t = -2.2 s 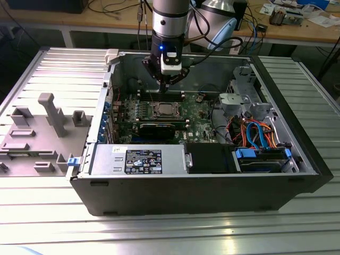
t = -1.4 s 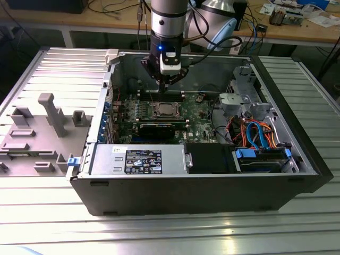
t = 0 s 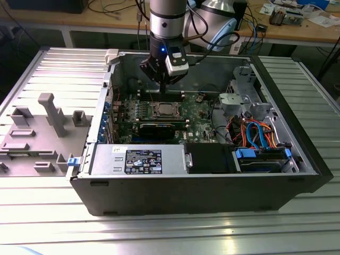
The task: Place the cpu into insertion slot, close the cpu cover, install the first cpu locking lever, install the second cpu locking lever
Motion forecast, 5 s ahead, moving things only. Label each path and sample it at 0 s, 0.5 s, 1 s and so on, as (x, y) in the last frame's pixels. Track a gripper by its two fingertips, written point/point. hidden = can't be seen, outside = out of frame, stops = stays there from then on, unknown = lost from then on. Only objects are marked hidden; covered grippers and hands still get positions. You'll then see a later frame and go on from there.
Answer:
gripper: (163, 94)/(163, 94) (163, 95)/(163, 95) (161, 96)/(161, 95) (157, 96)/(156, 96) (154, 96)/(154, 96) (147, 95)/(147, 95) (145, 94)/(145, 94) (145, 92)/(144, 92) stops

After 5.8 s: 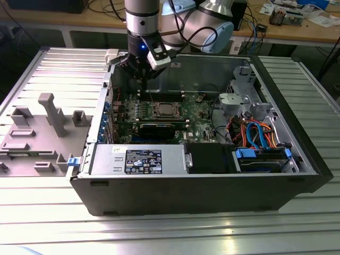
thin metal CPU locking lever: (150, 93) (150, 93) (150, 93) (150, 93) (151, 93) (152, 92) (153, 92) (157, 94) (162, 96) stops
gripper: (145, 90)/(145, 90) (146, 90)/(145, 90) (146, 90)/(146, 90) (146, 90)/(146, 90) (147, 90)/(147, 90) (149, 90)/(149, 90) (151, 90)/(150, 90) (153, 90)/(153, 90) stops

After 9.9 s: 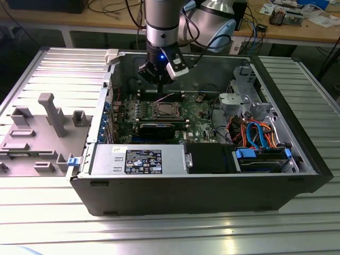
gripper: (161, 93)/(161, 93) (161, 94)/(161, 94) (161, 94)/(161, 94) (162, 94)/(162, 94) (164, 95)/(164, 95) (165, 96)/(165, 96) (167, 96)/(166, 96) (169, 96)/(168, 96) (169, 97)/(169, 97) (170, 98)/(170, 98) (171, 99)/(171, 99)

